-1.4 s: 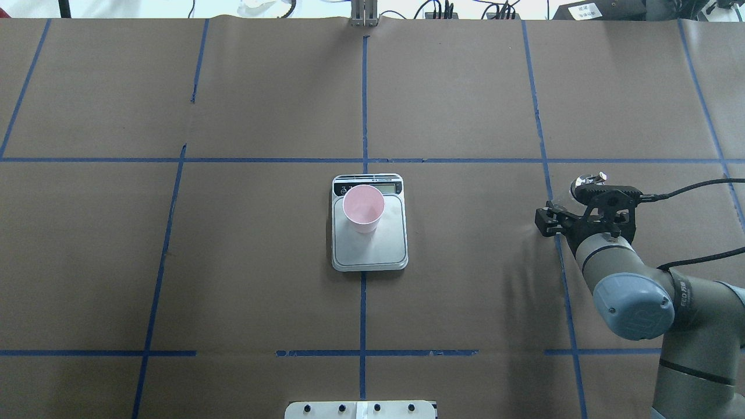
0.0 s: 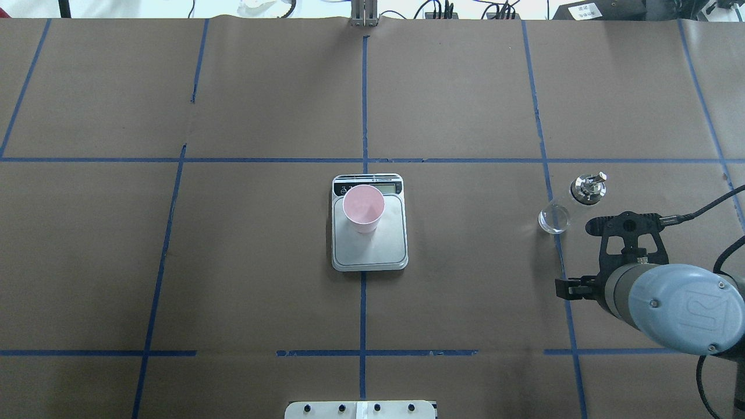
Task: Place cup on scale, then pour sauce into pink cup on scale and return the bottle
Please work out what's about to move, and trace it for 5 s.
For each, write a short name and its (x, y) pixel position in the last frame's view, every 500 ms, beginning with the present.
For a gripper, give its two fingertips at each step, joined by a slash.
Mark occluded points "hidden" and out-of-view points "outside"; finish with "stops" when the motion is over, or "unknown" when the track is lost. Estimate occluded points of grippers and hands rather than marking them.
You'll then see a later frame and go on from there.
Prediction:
robot's right gripper: (573, 285)/(632, 282) (602, 274)/(665, 264) (669, 215)/(730, 202) outside outside outside outside outside outside outside outside

